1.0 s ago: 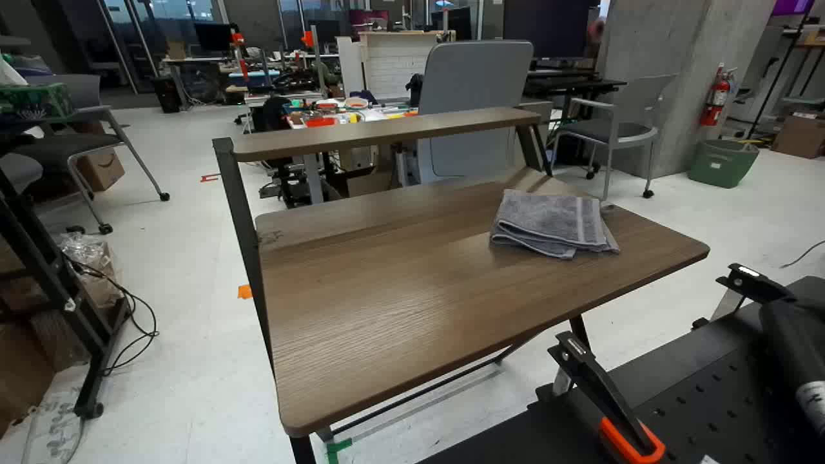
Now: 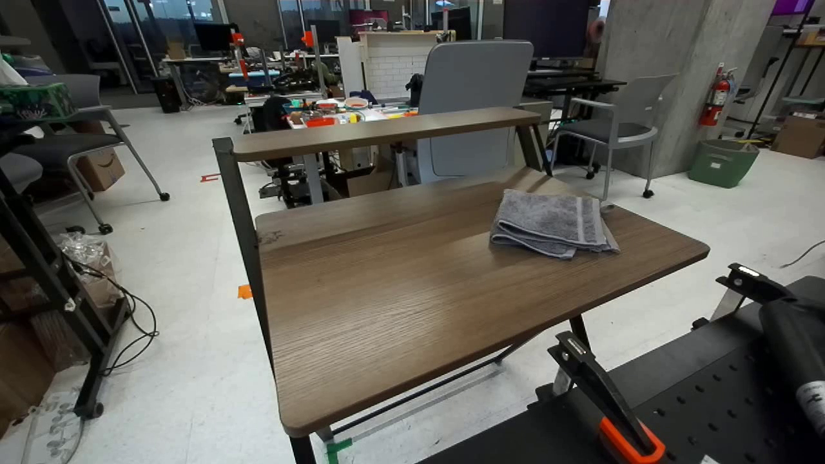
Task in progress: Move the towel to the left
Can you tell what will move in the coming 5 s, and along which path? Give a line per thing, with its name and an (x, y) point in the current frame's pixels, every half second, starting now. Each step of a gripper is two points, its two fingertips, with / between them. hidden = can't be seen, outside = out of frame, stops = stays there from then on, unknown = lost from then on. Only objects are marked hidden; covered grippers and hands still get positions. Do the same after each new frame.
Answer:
gripper: outside outside outside outside outside outside outside outside outside/(708, 9) (656, 90)/(596, 106) (607, 154)/(557, 170)

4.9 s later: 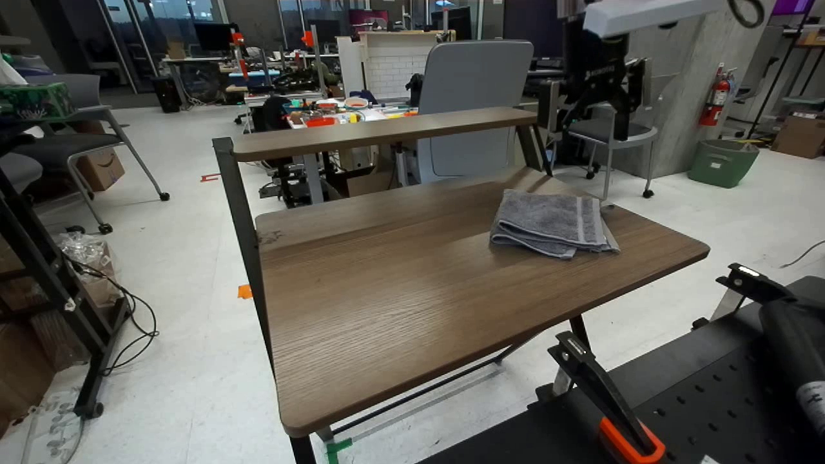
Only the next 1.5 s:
folded gray towel: (553, 223) (553, 223) (553, 223) (531, 229)
gripper: (618, 141)/(565, 157) (582, 179)/(536, 196) (567, 203)/(524, 221) (540, 214)/(499, 235)

